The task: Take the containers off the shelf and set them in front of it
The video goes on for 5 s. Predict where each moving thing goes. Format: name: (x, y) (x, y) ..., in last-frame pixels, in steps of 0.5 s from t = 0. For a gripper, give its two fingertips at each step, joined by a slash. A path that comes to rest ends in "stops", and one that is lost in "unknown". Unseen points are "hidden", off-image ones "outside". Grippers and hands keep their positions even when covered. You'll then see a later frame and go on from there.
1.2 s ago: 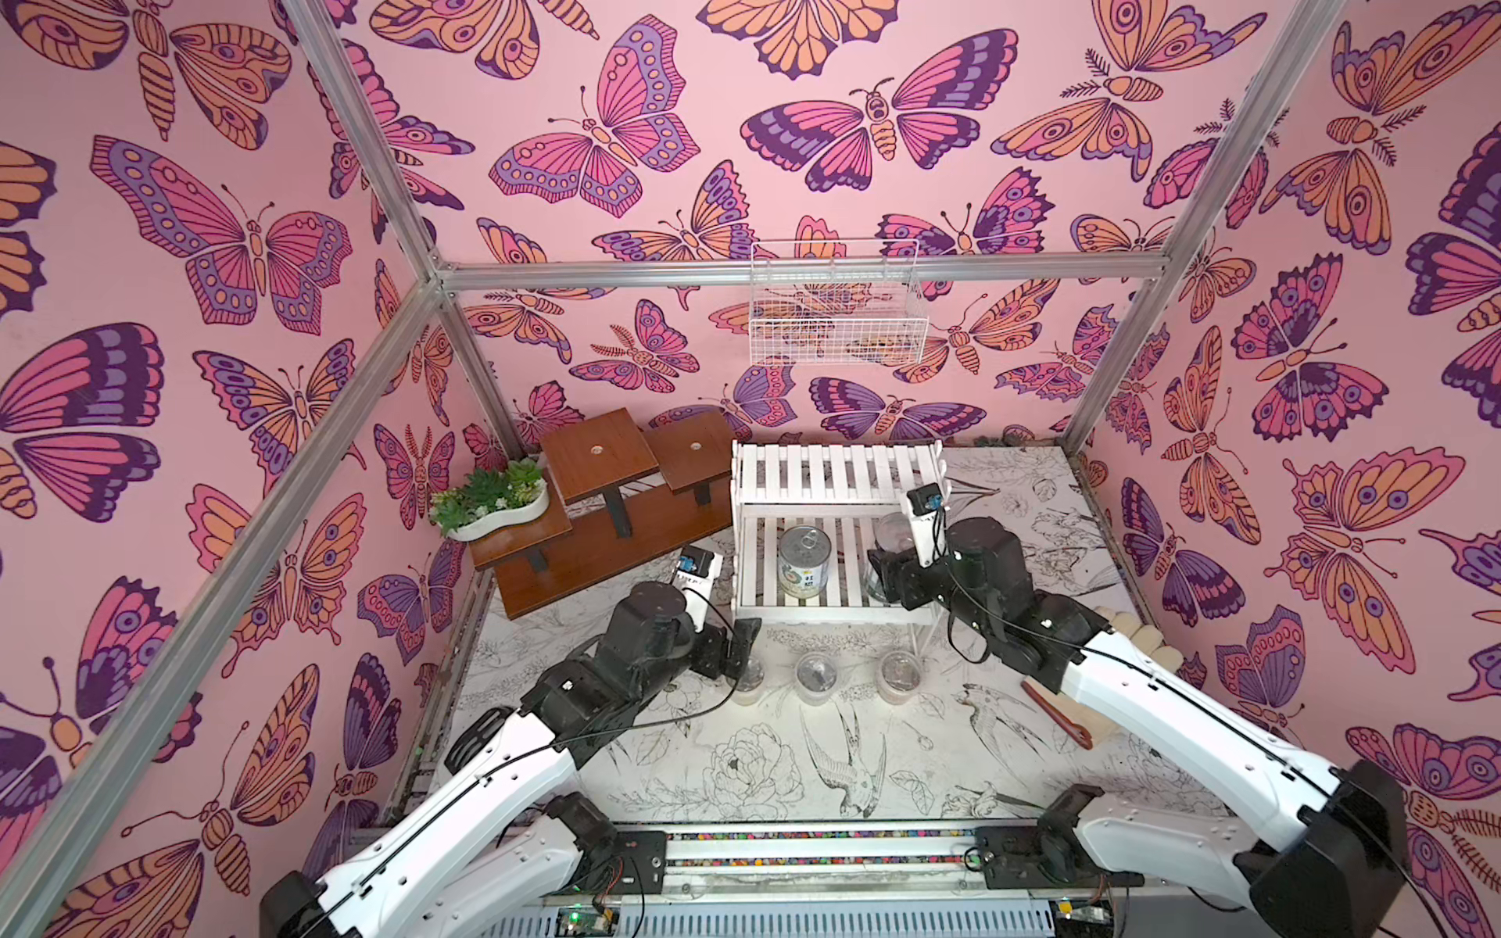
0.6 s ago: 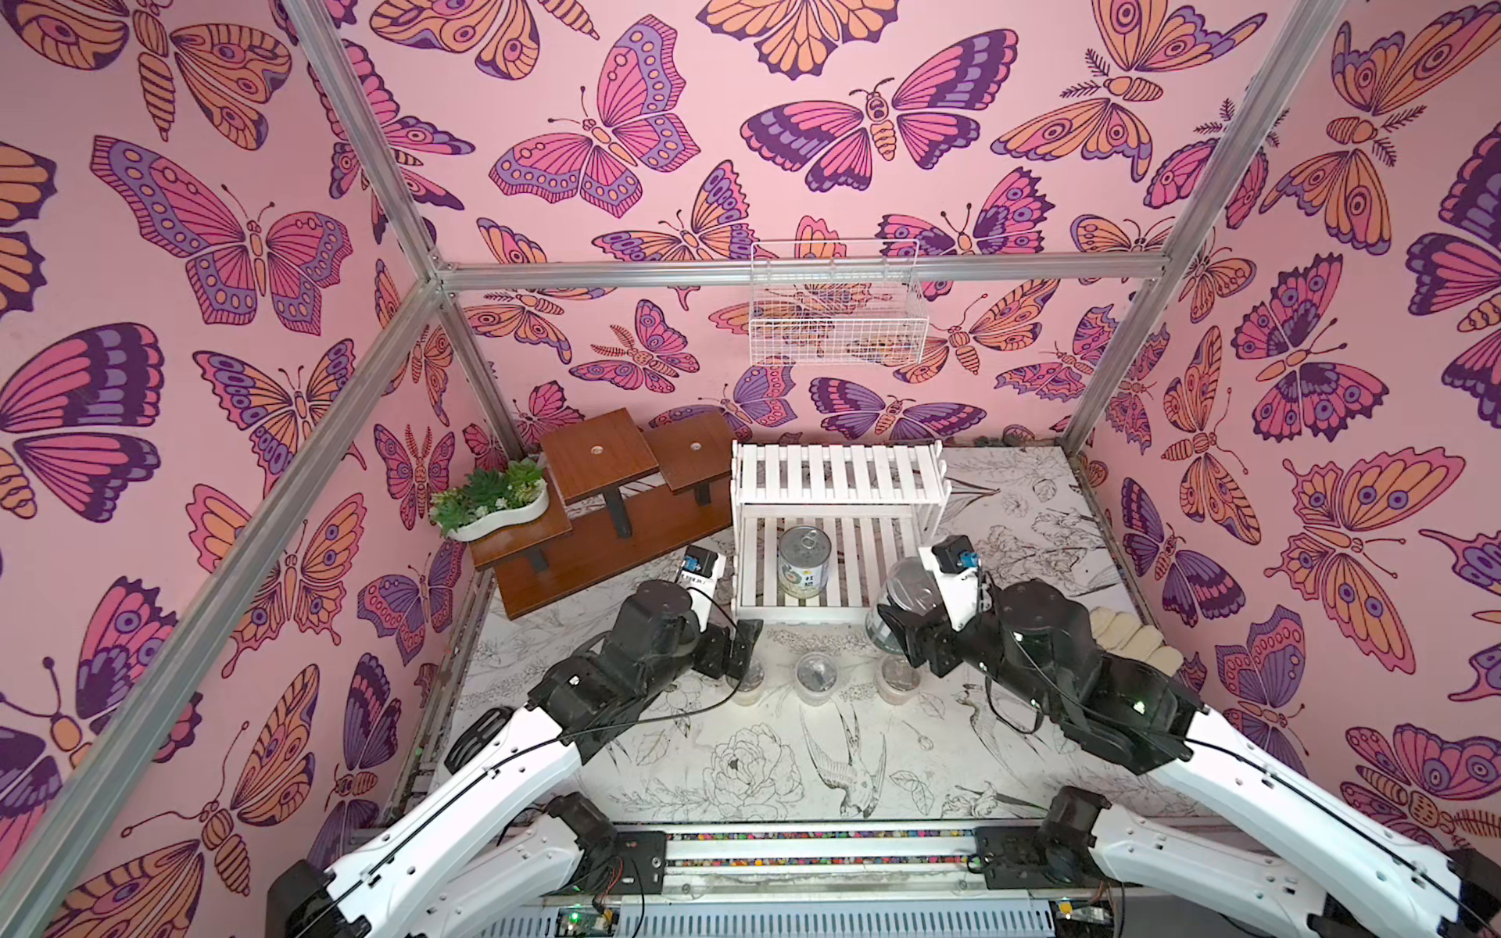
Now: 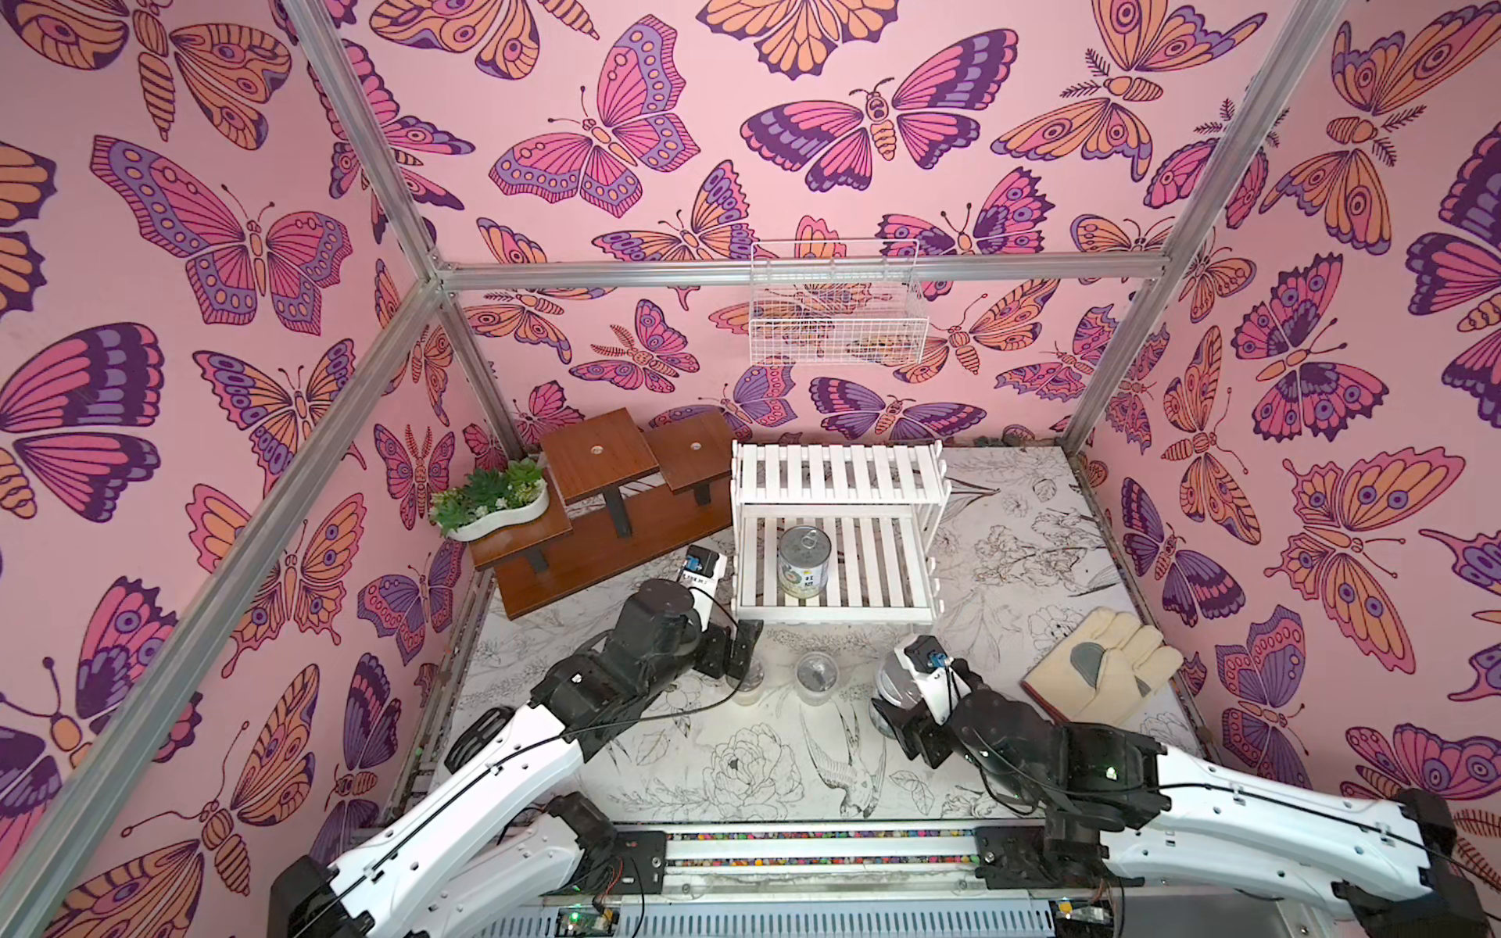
green-labelled tin can: (903, 687) (909, 706) (915, 719) stops
pale-labelled tin can: (804, 560) (804, 560) (804, 560) (804, 560) (804, 560) (804, 560) (804, 560) (804, 560) (804, 560) (806, 566) (814, 595)
robot's left gripper: (701, 602)/(761, 624) (701, 603)/(761, 624) (702, 603)/(761, 625) (702, 603)/(761, 625) (713, 601)/(771, 625) (742, 580)/(798, 610) (769, 561)/(823, 591) (779, 546)/(833, 575) (788, 541)/(834, 566) (790, 543)/(832, 566) (804, 549)/(847, 579)
robot's right gripper: (876, 700)/(915, 665) (880, 716)/(922, 686) (889, 715)/(934, 693) (891, 718)/(938, 699) (889, 716)/(949, 693) (910, 692)/(971, 668) (938, 654)/(999, 636) (912, 638)/(965, 627) (914, 631)/(964, 621) stops

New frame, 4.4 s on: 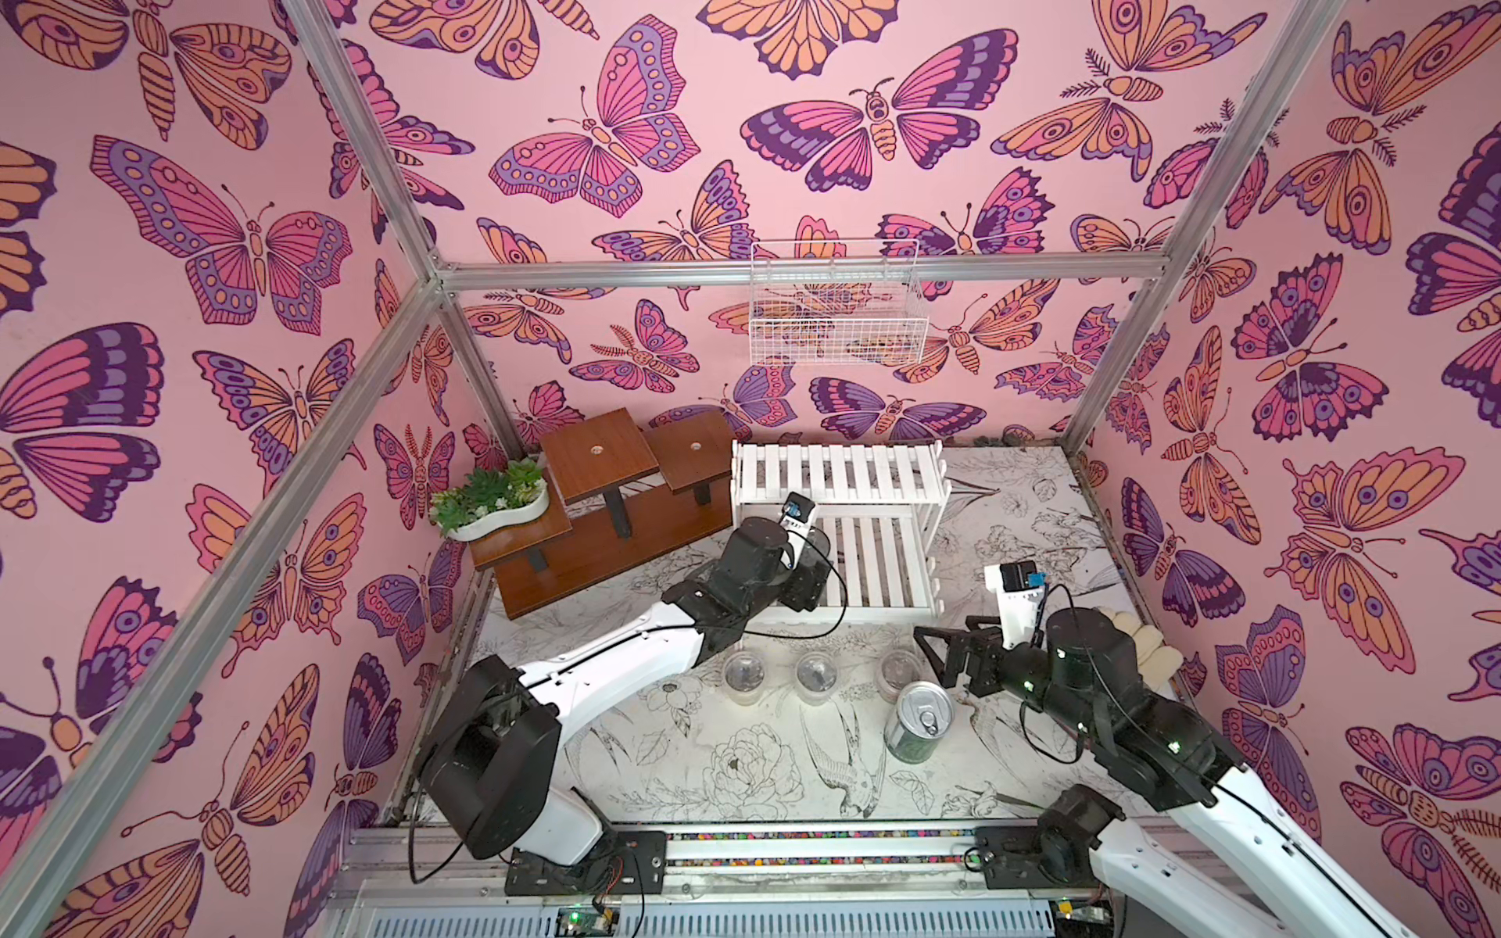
pale-labelled tin can: (804, 560) (812, 589) (818, 624) (818, 682) (818, 722) stops
robot's left gripper: (790, 542)/(832, 565) (800, 547)/(843, 575) (808, 603)/(850, 643) (806, 676)/(843, 722) (812, 694)/(848, 738) (810, 697)/(846, 737) (809, 695)/(851, 740) (801, 678)/(850, 730) (709, 606)/(774, 634) (597, 595)/(665, 590) (566, 607)/(628, 595)
robot's right gripper: (915, 631)/(965, 622) (920, 626)/(968, 620) (920, 627)/(965, 622) (922, 626)/(966, 622) (920, 627)/(965, 624) (920, 624)/(964, 621) (920, 624)/(965, 621) (923, 623)/(969, 619) (969, 588)/(1022, 598) (996, 566)/(1058, 581) (1004, 573)/(1068, 586)

